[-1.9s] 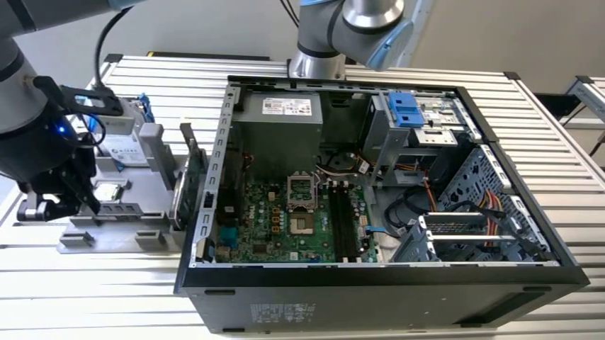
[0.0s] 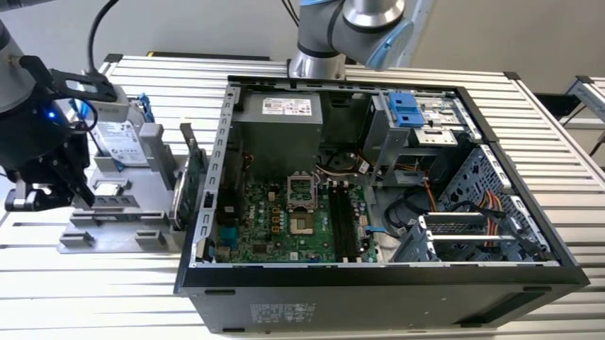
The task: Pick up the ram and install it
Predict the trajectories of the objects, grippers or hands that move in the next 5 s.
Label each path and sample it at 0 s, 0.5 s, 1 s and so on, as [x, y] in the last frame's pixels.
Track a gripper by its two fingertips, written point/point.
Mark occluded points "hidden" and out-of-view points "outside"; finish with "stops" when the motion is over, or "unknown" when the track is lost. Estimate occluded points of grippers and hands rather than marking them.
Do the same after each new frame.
RAM stick: [82, 201] [81, 199] [80, 198] [78, 196] [77, 194] [76, 192] [74, 190] [73, 188] [71, 186] [70, 184] [68, 181]
gripper: [85, 203]/[85, 203] [84, 201]/[84, 201] [82, 199]/[82, 199] [81, 197]/[81, 197] [80, 196]/[80, 196] [78, 194]/[78, 194] [77, 192]/[77, 192] [75, 190]/[75, 190] [73, 188]/[73, 188] [71, 185]/[71, 185] [69, 183]/[69, 183]

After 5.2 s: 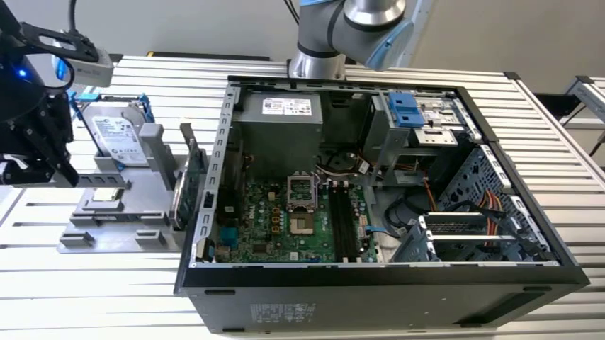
RAM stick: [67, 180] [66, 178] [64, 175] [62, 173] [60, 170] [58, 167] [56, 164] [54, 161] [52, 158] stops
gripper: [69, 182]/[69, 182] [67, 179]/[67, 179] [64, 177]/[64, 177] [62, 174]/[62, 174] [60, 171]/[60, 171] [57, 168]/[57, 168] [55, 165]/[55, 165] [53, 162]/[53, 162] [50, 159]/[50, 159] [47, 156]/[47, 156] [47, 155]/[47, 155]

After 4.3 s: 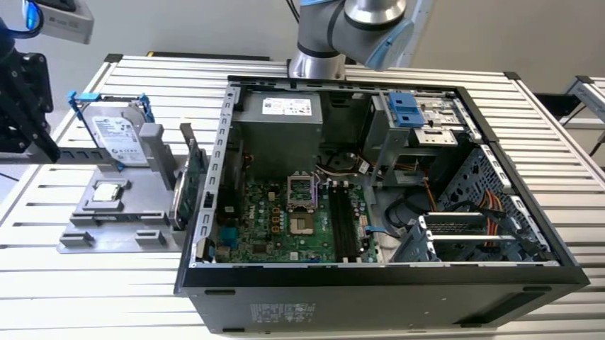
RAM stick: [50, 156] [51, 155] [52, 154] [53, 153] [56, 153] [61, 153] [65, 153] [70, 153] [75, 153] [81, 153] [86, 153]
gripper: [48, 157]/[48, 157] [47, 156]/[47, 156] [47, 155]/[47, 155] [52, 155]/[52, 155] [56, 155]/[56, 155] [62, 155]/[62, 155] [67, 155]/[67, 155] [72, 155]/[72, 155] [78, 155]/[78, 155] [83, 156]/[83, 156] [88, 156]/[88, 156]

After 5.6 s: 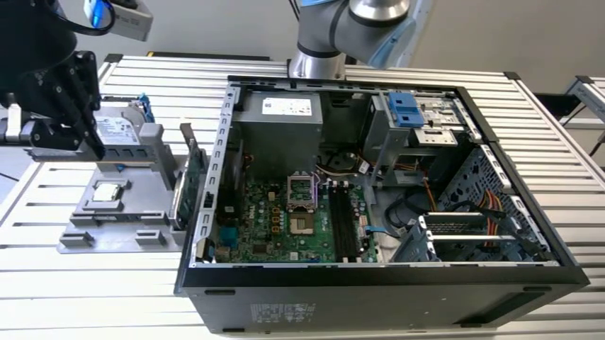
RAM stick: [93, 153] [99, 153] [105, 153] [111, 153] [117, 153] [123, 153] [129, 154] [136, 154] [143, 154] [149, 154] [156, 154]
gripper: [96, 156]/[96, 156] [103, 156]/[103, 156] [111, 156]/[111, 156] [118, 156]/[118, 156] [125, 156]/[125, 156] [131, 156]/[131, 156] [137, 156]/[137, 156] [143, 156]/[143, 156] [149, 156]/[149, 156] [155, 156]/[155, 156] [161, 156]/[161, 156]

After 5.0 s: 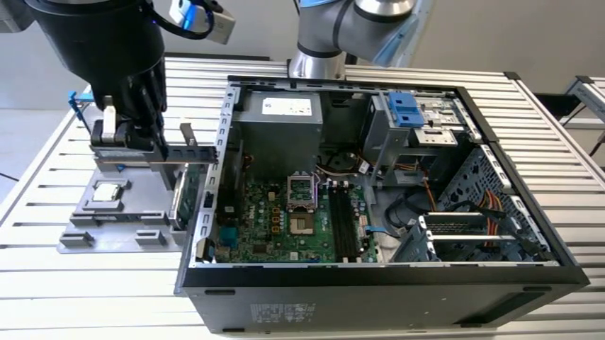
RAM stick: [156, 154] [162, 154] [166, 154] [171, 154] [176, 154] [181, 154] [186, 154] [192, 154] [198, 155] [203, 155] [208, 155]
gripper: [161, 156]/[161, 156] [166, 156]/[166, 156] [172, 156]/[172, 156] [178, 156]/[178, 156] [182, 156]/[182, 156] [187, 157]/[187, 157] [192, 157]/[192, 157] [197, 157]/[197, 157] [202, 157]/[202, 157] [208, 157]/[208, 157] [213, 157]/[213, 157]

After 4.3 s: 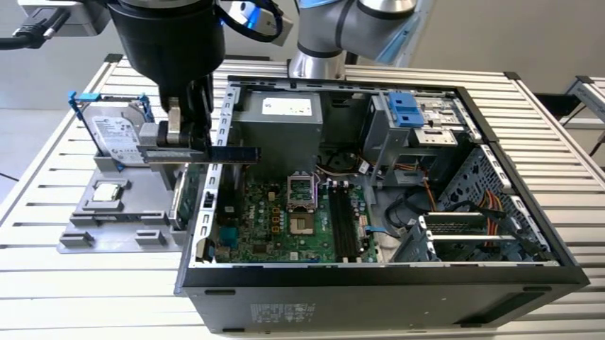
RAM stick: [201, 155] [206, 155] [211, 155] [216, 155] [222, 155] [227, 155] [232, 155] [238, 155] [245, 155] [251, 155] [257, 155]
gripper: [206, 157]/[206, 157] [211, 157]/[211, 157] [216, 157]/[216, 157] [221, 157]/[221, 157] [225, 157]/[225, 157] [231, 157]/[231, 157] [237, 157]/[237, 157] [243, 157]/[243, 157] [248, 157]/[248, 157] [254, 157]/[254, 157] [261, 157]/[261, 157]

